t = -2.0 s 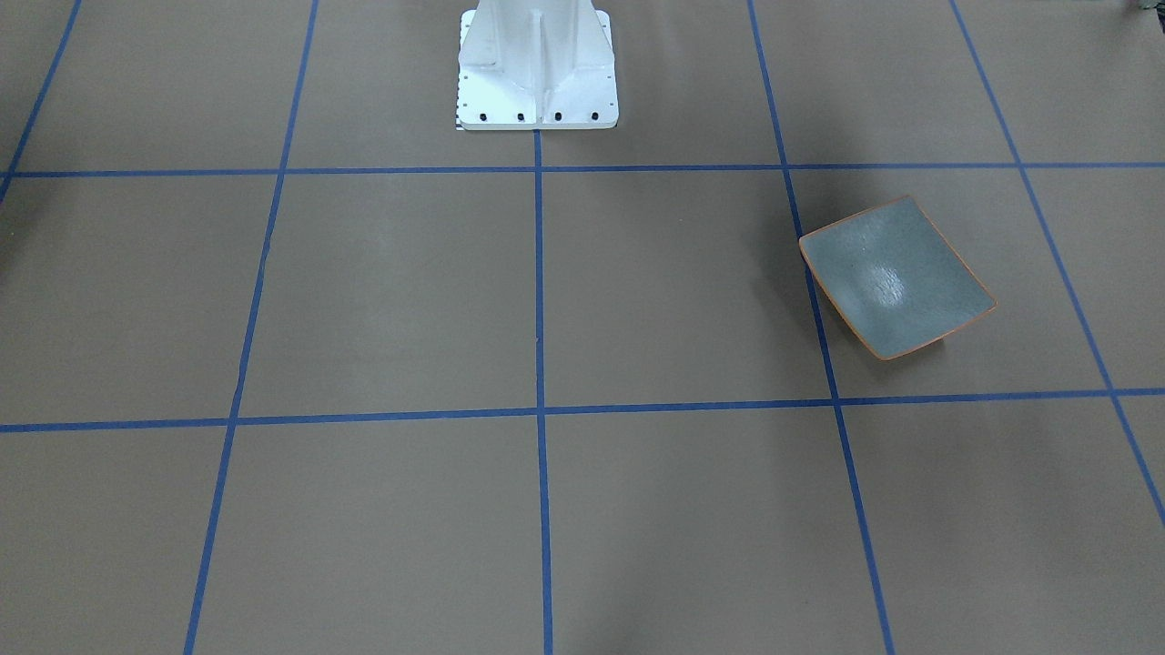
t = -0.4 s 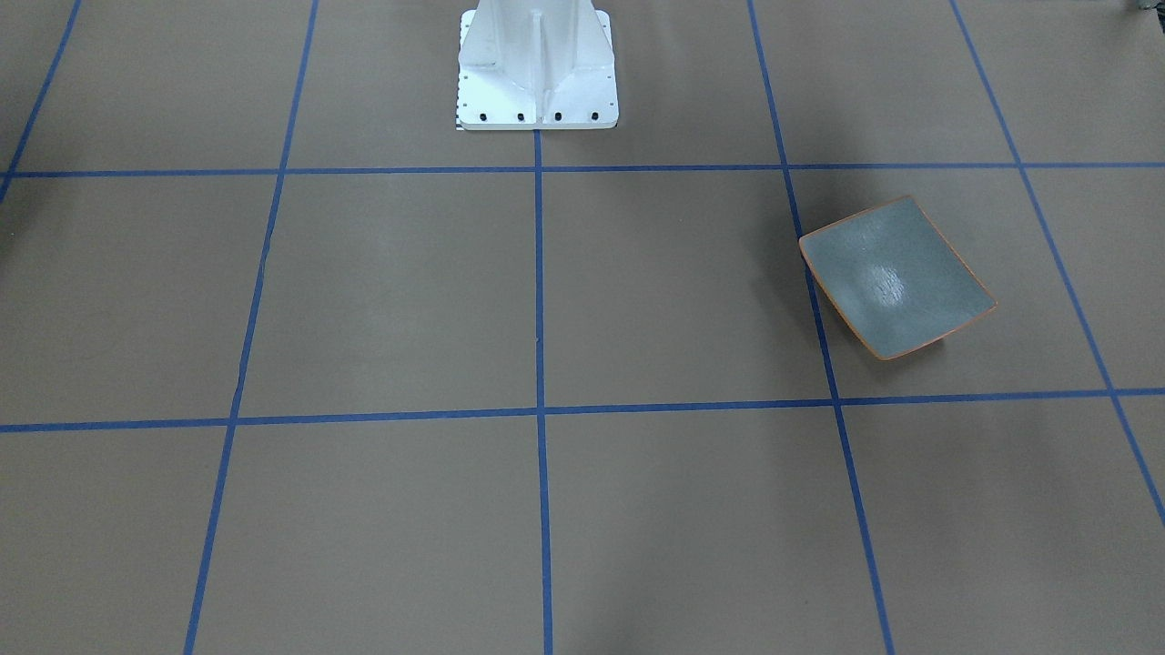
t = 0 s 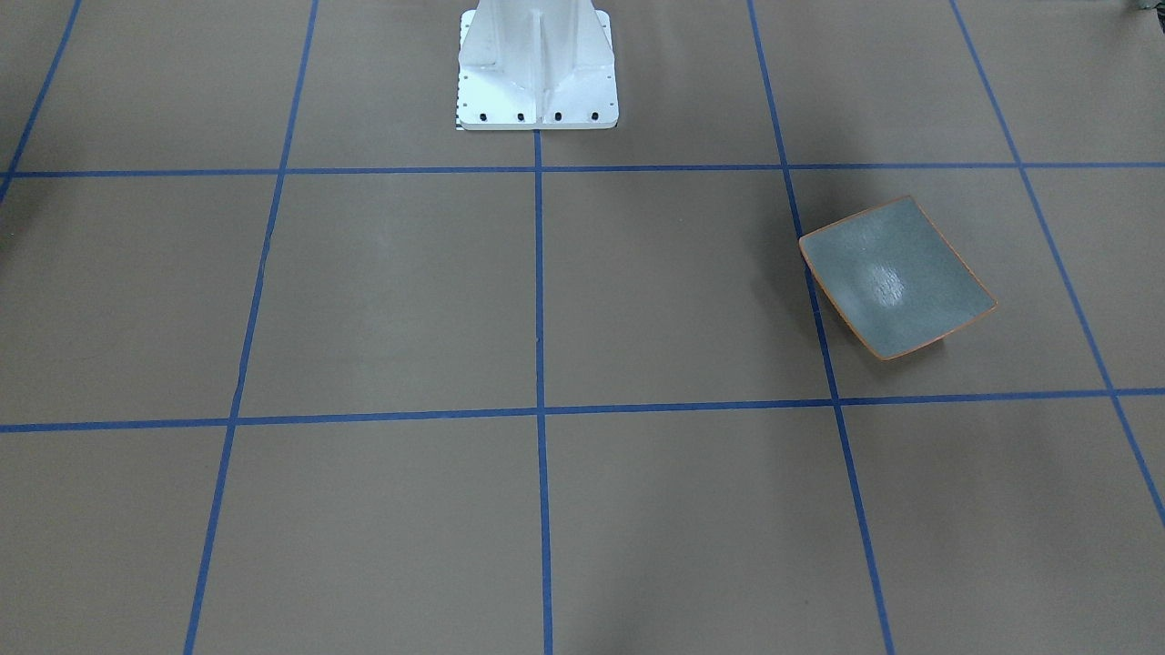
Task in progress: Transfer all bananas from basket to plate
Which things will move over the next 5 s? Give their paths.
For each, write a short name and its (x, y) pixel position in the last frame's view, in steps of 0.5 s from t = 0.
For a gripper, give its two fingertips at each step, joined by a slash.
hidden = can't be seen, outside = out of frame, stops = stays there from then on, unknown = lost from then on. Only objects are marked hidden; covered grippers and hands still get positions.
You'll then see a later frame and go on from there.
yellow banana with dark tip: hidden hidden hidden hidden hidden (167, 378) (280, 337) (483, 262) (545, 229) (567, 213) (569, 209)
robot's left gripper: outside outside outside outside outside outside outside/(1106, 290) (964, 322)/(901, 302) (778, 279)/(721, 250) (683, 251)/(626, 207) (627, 242)/(571, 197)
robot's right gripper: outside outside outside outside outside (46, 330)/(15, 337) (358, 271)/(330, 279) (509, 199)/(483, 211) (563, 170)/(539, 185) (571, 163)/(548, 179) (573, 159)/(550, 176)

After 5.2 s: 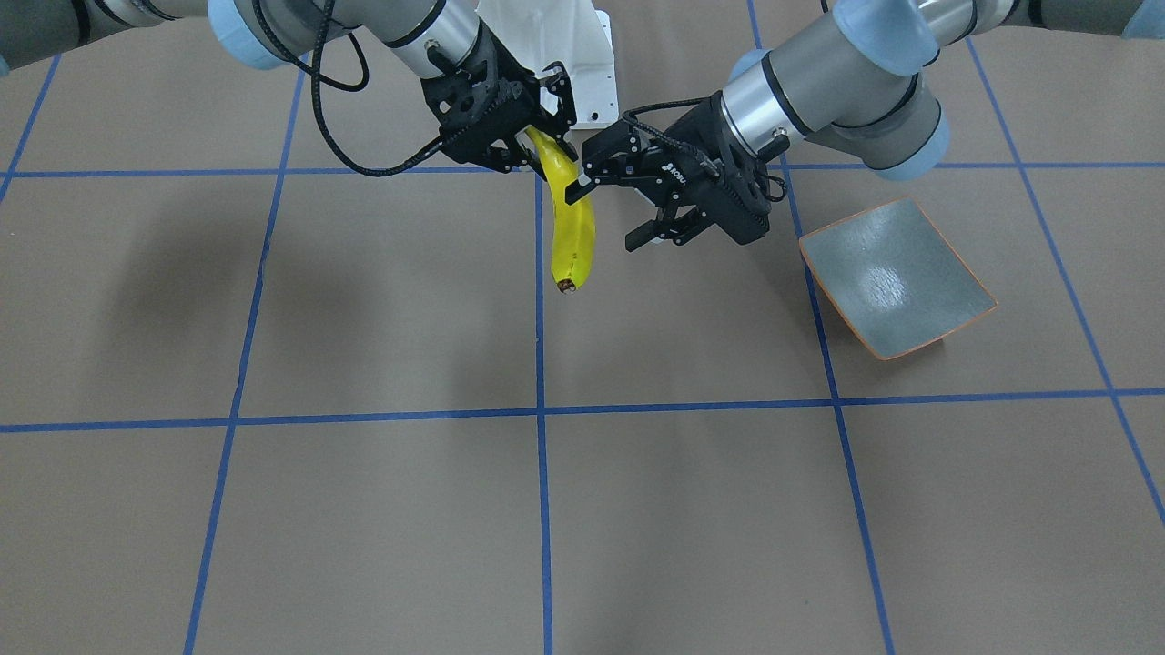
yellow banana with dark tip: (570, 207) (569, 202) (568, 198) (568, 198) (568, 198) (567, 199) (567, 199) (566, 200) (569, 203) (585, 208) (705, 228)
robot's left gripper: (624, 245)/(569, 200) (616, 258)/(560, 217) (606, 257)/(551, 220) (585, 247)/(539, 215) (578, 246)/(545, 224) (576, 244)/(544, 222) (570, 241)/(547, 227) (567, 237)/(545, 225) (569, 239)/(548, 227) (584, 245)/(563, 235) (679, 256)/(660, 248)
robot's right gripper: (573, 158)/(550, 175) (572, 152)/(548, 169) (572, 149)/(549, 166) (572, 149)/(549, 166) (570, 149)/(547, 166) (567, 150)/(544, 167) (567, 151)/(544, 168) (574, 145)/(538, 170) (582, 132)/(519, 174) (543, 143)/(478, 186) (421, 204)/(351, 232)

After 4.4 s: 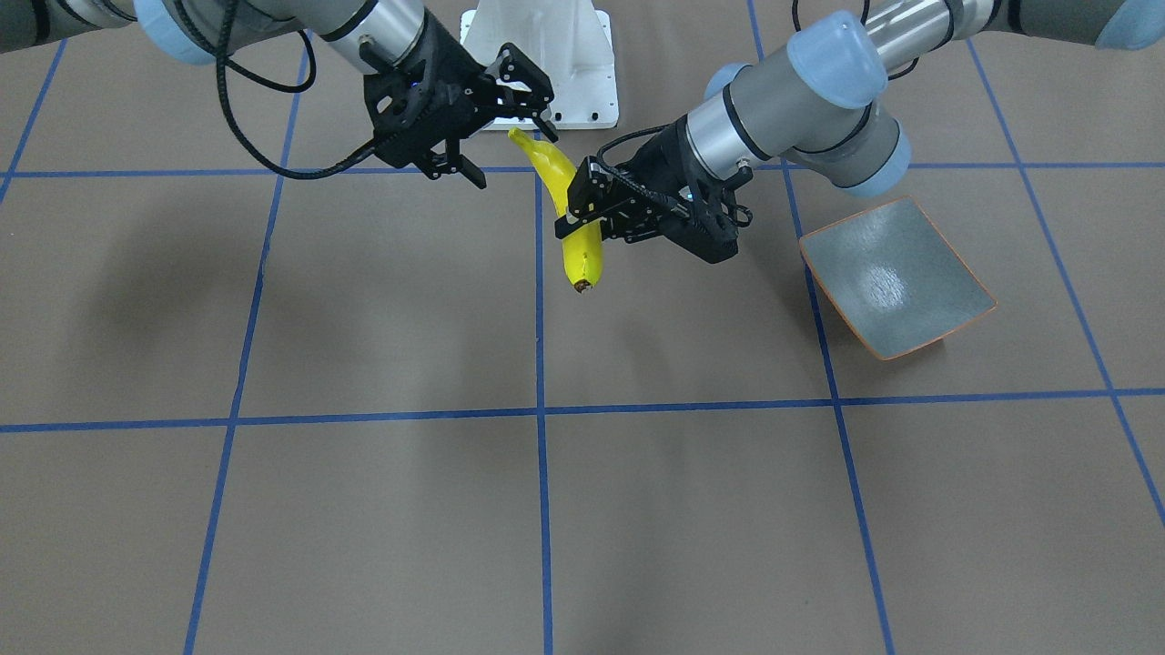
yellow banana with dark tip: (572, 206) (691, 226) (800, 243) (881, 252) (892, 259) (889, 266) stops
robot's left gripper: (580, 244)/(559, 233) (663, 254)/(644, 246) (830, 267)/(812, 262) (901, 272)/(884, 269) (908, 283)/(891, 282) (894, 282)/(877, 281) (937, 279)/(890, 265) (992, 273)/(944, 257) (1057, 280)/(1005, 262) (1132, 298)/(1066, 283) (1149, 307)/(1080, 293)
robot's right gripper: (553, 140)/(487, 183) (435, 197)/(366, 227) (345, 246)/(272, 267) (321, 265)/(245, 284) (325, 268)/(249, 287) (326, 269)/(250, 288) (326, 269)/(250, 288) (302, 283)/(224, 302) (160, 332)/(66, 352) outside outside

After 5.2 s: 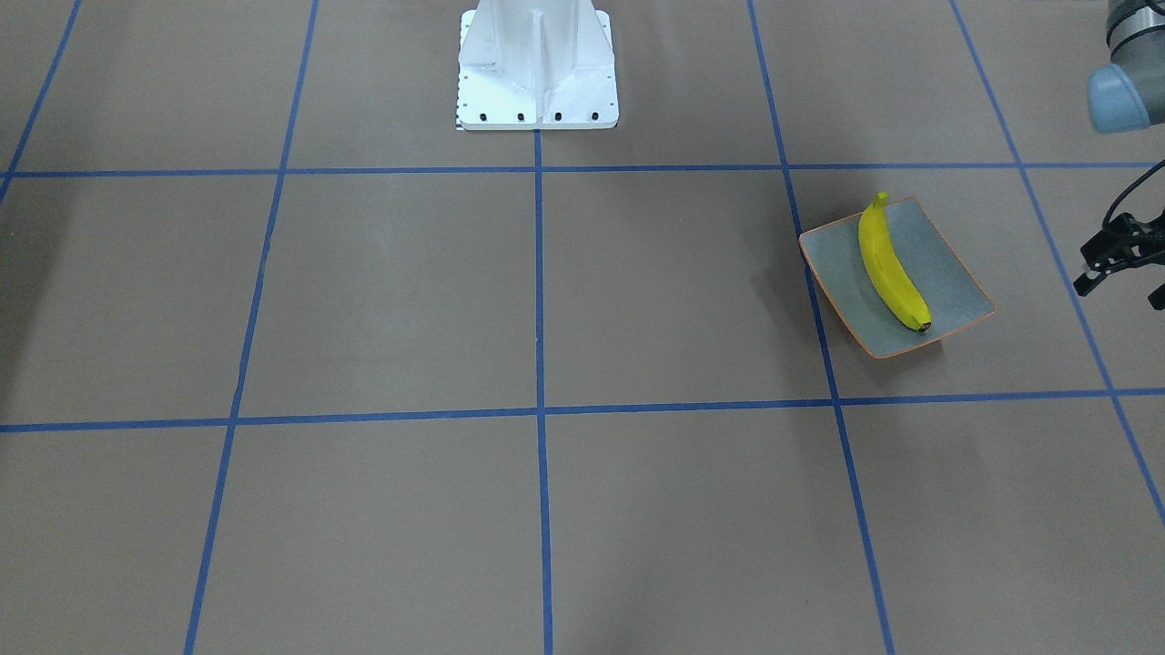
robot's left gripper: (1149, 306)/(1079, 293) (1144, 309)/(1074, 294) (1133, 314)/(1063, 299) (1128, 321)/(1057, 305) (1123, 323)/(1052, 306) (1121, 323)/(1051, 306) (1121, 322)/(1051, 305) (1110, 322)/(1041, 306) (1074, 324)/(1008, 310) (974, 328)/(915, 317) (802, 306)/(746, 294)
robot's right gripper: outside outside outside outside outside outside outside outside outside outside (130, 329)/(98, 326)

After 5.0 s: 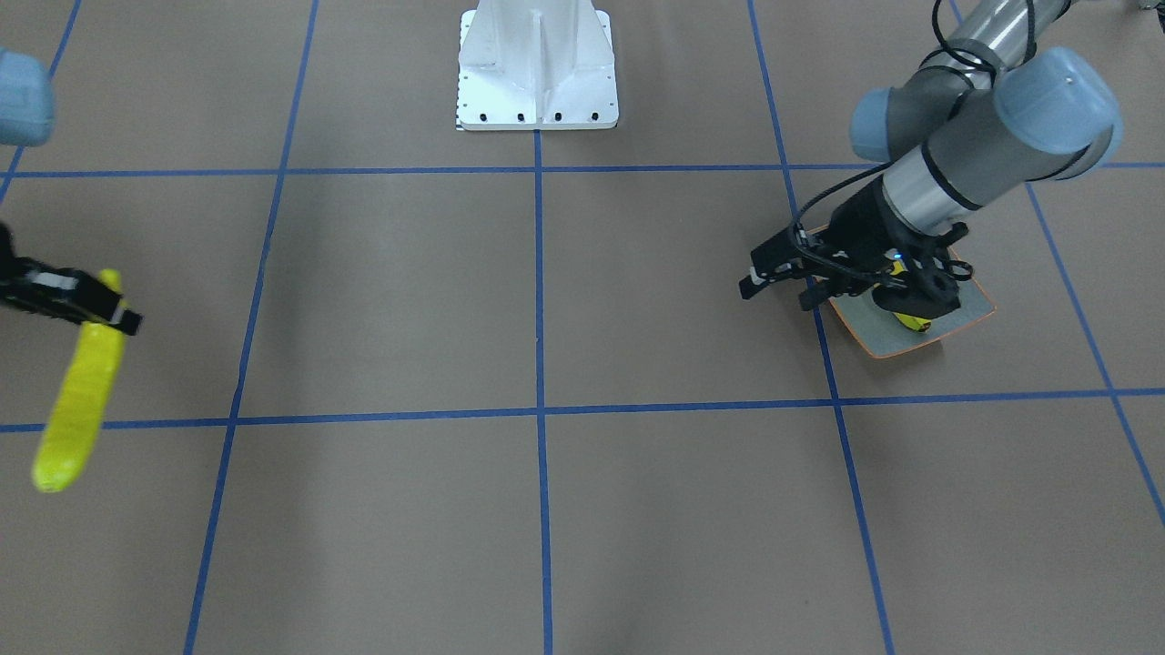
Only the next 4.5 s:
bright yellow banana: (82, 386) (288, 327) (408, 282) (463, 247) (480, 233) (491, 222) (500, 214) stops
robot's left gripper: (798, 305)/(742, 293) (712, 299)/(658, 279) (611, 269)/(566, 239) (559, 241)/(519, 206) (544, 246)/(503, 211) (537, 252)/(496, 218) (529, 249)/(487, 215) (523, 250)/(483, 219) (515, 248)/(479, 220) (504, 244)/(479, 226)
robot's right gripper: (141, 327)/(109, 324) (350, 269)/(318, 274) (433, 226)/(404, 238) (471, 197)/(444, 210) (489, 175)/(463, 189) (496, 167)/(470, 181) (500, 163)/(475, 177) stops

